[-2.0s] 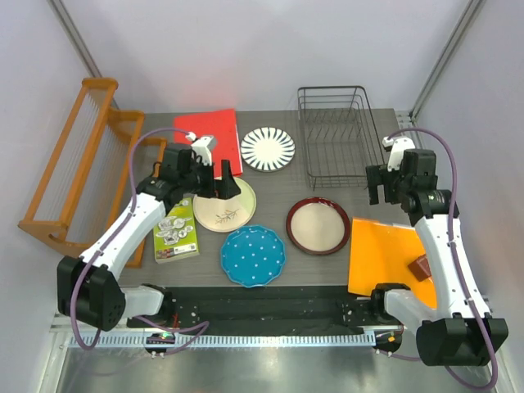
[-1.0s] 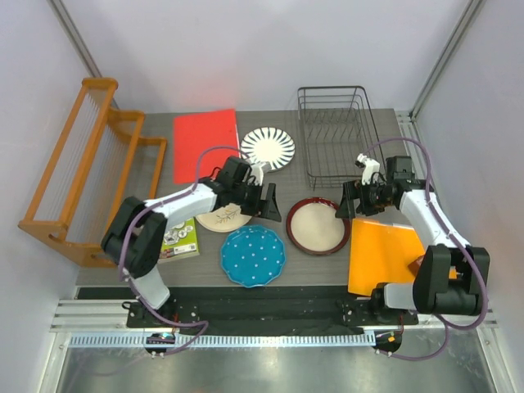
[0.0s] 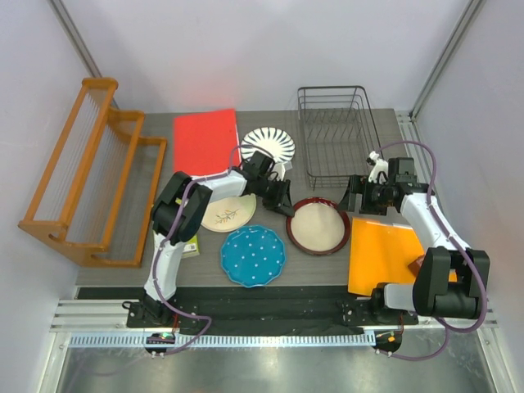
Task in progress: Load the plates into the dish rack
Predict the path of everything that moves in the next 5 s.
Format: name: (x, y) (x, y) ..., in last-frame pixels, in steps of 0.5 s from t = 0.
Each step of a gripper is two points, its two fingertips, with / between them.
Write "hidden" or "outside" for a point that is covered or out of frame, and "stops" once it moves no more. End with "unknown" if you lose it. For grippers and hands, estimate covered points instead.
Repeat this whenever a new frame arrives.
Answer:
red-rimmed plate: (318, 226) (312, 230) (311, 231) (312, 229) (310, 224) (309, 224) (317, 212) (331, 151) (353, 101) (357, 89) (356, 98)
robot's left gripper: (290, 215)/(294, 215) (285, 218)/(286, 218) (286, 217)/(287, 216) (290, 213)/(290, 213) (288, 211)/(289, 210) (289, 212)/(290, 211) (259, 187)/(270, 186) (231, 165)/(254, 171) (209, 160)/(236, 166) (210, 162)/(236, 169) (209, 164)/(236, 171)
robot's right gripper: (339, 208)/(360, 211) (331, 212)/(349, 216) (328, 220)/(343, 226) (325, 224)/(337, 233) (324, 221)/(331, 226) (324, 222)/(327, 224) (331, 203)/(335, 203) (350, 128)/(356, 127) (366, 93)/(373, 93) (365, 85)/(372, 85) (363, 93)/(369, 92)

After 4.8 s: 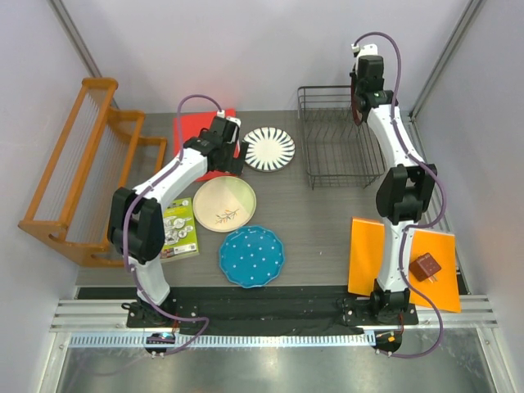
red-rimmed plate: (357, 94) (354, 105) (356, 110) (359, 114) stops
blue polka-dot plate: (252, 256) (252, 256) (252, 256) (252, 256) (252, 256) (252, 256) (263, 250) (272, 244) (281, 243) (284, 245) (286, 247)
robot's left gripper: (209, 163)/(236, 170) (209, 164)/(236, 171) (207, 167)/(234, 176) (203, 183)/(229, 195) (204, 232)/(226, 234) (209, 247)/(231, 243) (217, 251)/(235, 247) (243, 247)/(259, 243) (254, 246)/(260, 244) (258, 245)/(259, 245) (260, 245)/(261, 244)
robot's right gripper: (363, 91)/(370, 90) (359, 101)/(365, 100) (354, 107)/(371, 105) (354, 109)/(378, 104) (281, 222)/(287, 214) (270, 245)/(273, 240) (280, 236)/(284, 232) (288, 228)/(298, 219) (302, 238)/(312, 238) (302, 241)/(311, 244) (302, 241)/(309, 244)

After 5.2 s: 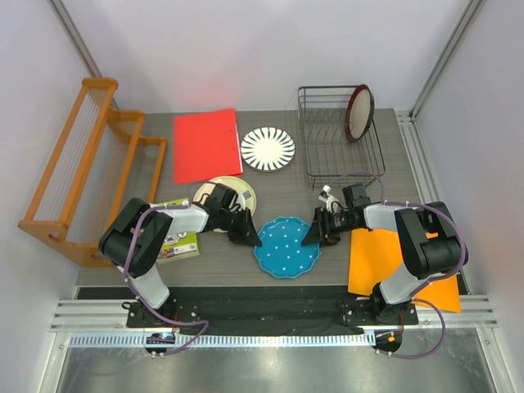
blue polka-dot plate: (287, 247) (288, 242) (296, 153) (338, 106) (354, 94) (349, 102) hidden (348, 114) hidden (349, 114) (349, 114)
cream and green plate with twig motif: (224, 204) (224, 204) (224, 204) (224, 204) (224, 204) (224, 204) (224, 204) (224, 204) (224, 204) (226, 206) (253, 229)
robot's left gripper: (260, 245)/(262, 244) (256, 234)/(266, 233) (209, 173)/(237, 178) (188, 172)/(218, 175) (188, 172)/(218, 176) (186, 174)/(217, 178) (184, 180)/(214, 184) (185, 186)/(214, 193) (215, 211)/(216, 211) (241, 223)/(241, 224) (274, 245)/(275, 246)
robot's right gripper: (302, 244)/(308, 246) (306, 236)/(310, 236) (318, 149)/(322, 147) (362, 92)/(370, 92) (367, 98)/(374, 98) (361, 102)/(367, 102) (355, 108)/(361, 108) (350, 112)/(364, 111) (342, 110)/(361, 109) (317, 186)/(331, 182) (324, 204)/(339, 202)

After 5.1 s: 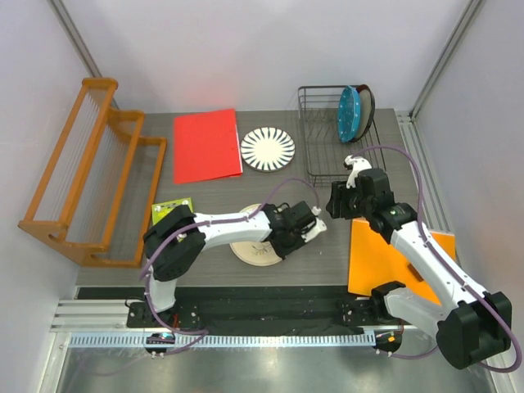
cream and green plate with twig motif: (260, 235) (268, 241) (269, 240) (271, 238) (280, 235) (279, 230) (304, 125) (337, 91) (340, 93) (339, 106) (338, 113)
robot's left gripper: (284, 253)/(285, 254) (252, 214)/(272, 231) (227, 238)/(245, 237) (241, 239)/(248, 237) (249, 238)/(250, 237) (237, 231)/(252, 227) (196, 180)/(225, 183) (186, 177)/(215, 181) (189, 179)/(218, 182) (191, 180)/(220, 183) (237, 158)/(241, 160)
robot's right gripper: (327, 207)/(343, 205) (310, 228)/(324, 227) (302, 238)/(317, 242) (293, 231)/(303, 236) (293, 231)/(299, 235) (296, 227)/(298, 228) (318, 127)/(322, 126) (344, 99)/(348, 98) (348, 90)/(352, 90) (343, 109)/(347, 109) (335, 105)/(353, 103)

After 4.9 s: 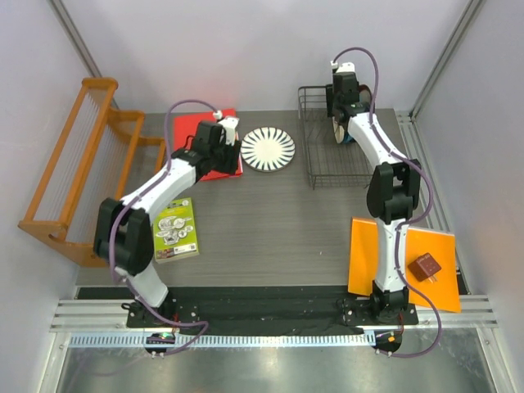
white plate with dark radial stripes: (268, 149) (268, 149) (270, 163) (273, 189) (271, 236) (271, 236) (271, 236) (278, 238) (280, 245) (277, 247) (275, 245)
robot's left gripper: (225, 163)/(237, 166) (257, 159)/(258, 159) (267, 169)/(267, 169) (274, 206)/(274, 206) (254, 246)/(265, 253) (232, 225)/(249, 226) (237, 239)/(250, 237) (250, 241)/(250, 241) (252, 242)/(252, 241) (250, 239)/(253, 238) (251, 233)/(251, 233)
robot's right gripper: (336, 108)/(351, 106) (344, 96)/(368, 95) (335, 137)/(357, 135) (326, 164)/(350, 162) (314, 214)/(335, 212) (308, 237)/(324, 241) (303, 235)/(319, 243) (295, 228)/(306, 236) (295, 234)/(303, 237) (296, 242)/(301, 244) (294, 241)/(299, 244)

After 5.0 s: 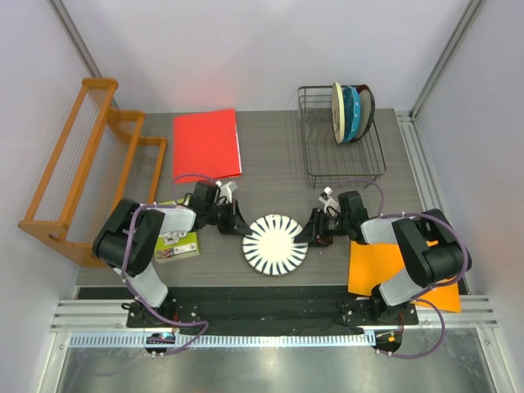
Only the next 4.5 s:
white plate with dark radial stripes: (275, 244) (274, 241) (271, 234) (281, 179) (319, 97) hidden hidden hidden hidden hidden
robot's left gripper: (251, 233)/(251, 233) (251, 230)/(251, 229) (249, 224)/(258, 222) (217, 168)/(241, 173) (208, 177)/(233, 181) (210, 184)/(234, 188) (210, 183)/(234, 187) (210, 187)/(234, 190) (210, 187)/(234, 191) (205, 187)/(230, 189)
robot's right gripper: (294, 241)/(299, 243) (296, 238)/(297, 238) (294, 231)/(295, 232) (303, 176)/(305, 175) (338, 99)/(341, 98) (331, 95)/(334, 94) (336, 92)/(339, 92) (336, 97)/(338, 97) (334, 108)/(337, 108) (331, 109)/(346, 106)

